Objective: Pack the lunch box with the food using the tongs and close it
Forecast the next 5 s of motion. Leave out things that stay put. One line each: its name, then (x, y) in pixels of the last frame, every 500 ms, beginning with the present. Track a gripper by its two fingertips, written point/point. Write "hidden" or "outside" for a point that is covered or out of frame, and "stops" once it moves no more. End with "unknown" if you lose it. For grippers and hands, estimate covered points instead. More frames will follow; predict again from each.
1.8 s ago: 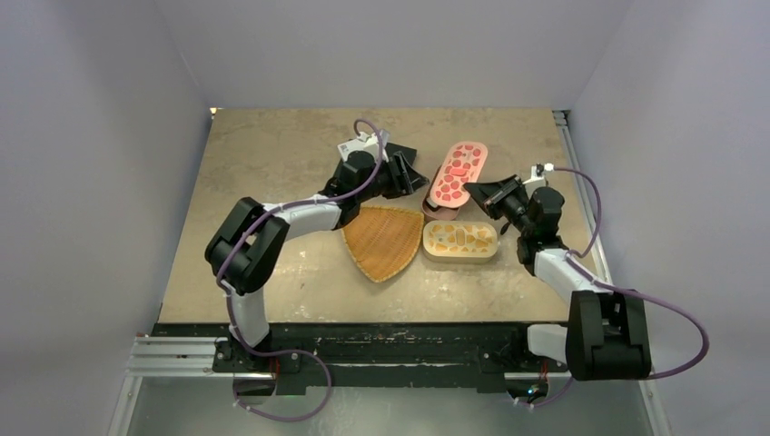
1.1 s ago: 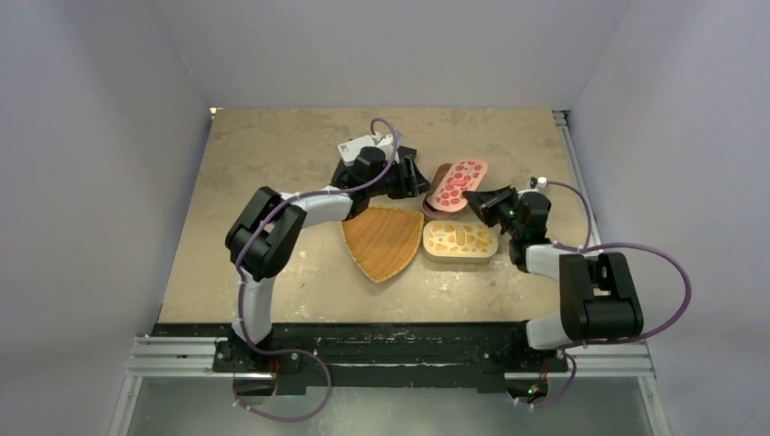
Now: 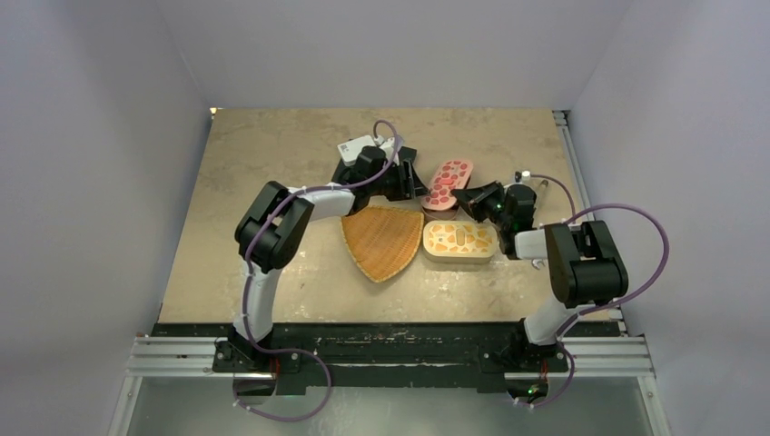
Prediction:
robot's left gripper: (417, 193)/(429, 192) (418, 194)/(429, 193) (419, 194)/(429, 192) (420, 195)/(429, 194) (422, 194)/(428, 193) (420, 195)/(426, 194) (420, 195)/(426, 194) (416, 195)/(427, 194) (420, 177)/(434, 177) stops
robot's right gripper: (453, 192)/(453, 192) (451, 191)/(451, 191) (450, 191)/(451, 192) (450, 193)/(451, 194) (449, 193)/(449, 194) (449, 195)/(452, 200) (456, 186)/(464, 195) (462, 180)/(470, 187) (462, 183)/(471, 189) (457, 189)/(461, 192) (458, 196)/(468, 202)

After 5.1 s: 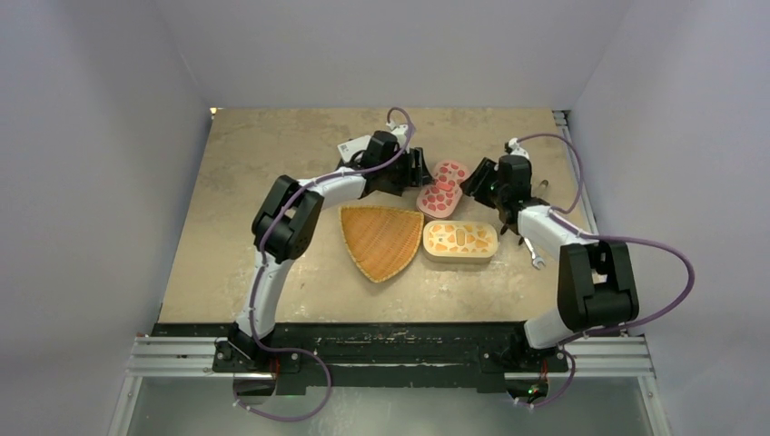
pink strawberry-patterned lid: (443, 189) (443, 188) (441, 190) (432, 198) (423, 205) stops
brown oval lunch box base: (443, 193) (443, 191) (441, 193) (432, 201) (423, 209) stops
fan-shaped wicker tray: (383, 241) (383, 241) (382, 242) (375, 246) (369, 251) (367, 252) stops
robot's left gripper: (418, 179)/(433, 180) (402, 164)/(420, 165) (396, 185)/(414, 185) (401, 189)/(418, 189) (393, 204)/(410, 203) (383, 203)/(402, 201) (386, 204)/(403, 203) (384, 212)/(399, 211) (386, 216)/(400, 215) stops
robot's right gripper: (463, 184)/(476, 191) (458, 158)/(477, 160) (445, 167)/(463, 164) (446, 183)/(461, 183) (440, 207)/(455, 210) (447, 187)/(463, 189) (448, 192)/(458, 192) (451, 192)/(454, 192) (451, 194)/(453, 194) stops

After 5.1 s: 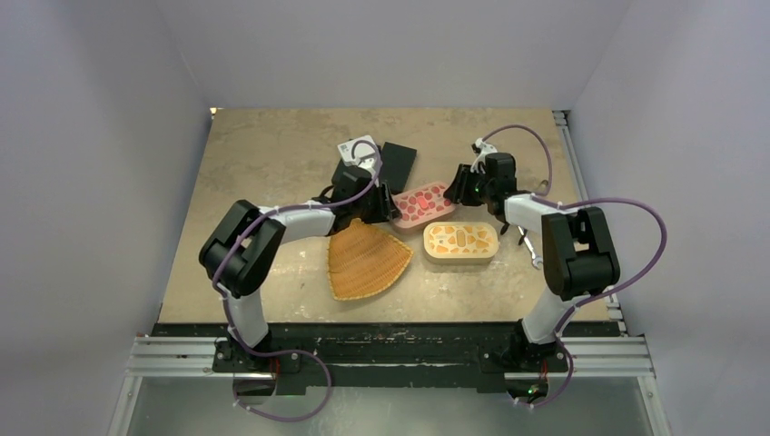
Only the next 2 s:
robot's left gripper: (389, 216)/(399, 215) (385, 212)/(402, 211) (364, 176)/(392, 176) (266, 152)/(304, 148) (238, 168)/(281, 163)
robot's right gripper: (445, 196)/(455, 196) (448, 197)/(463, 199) (458, 166)/(484, 170) (507, 150)/(539, 155) (517, 156)/(552, 161)

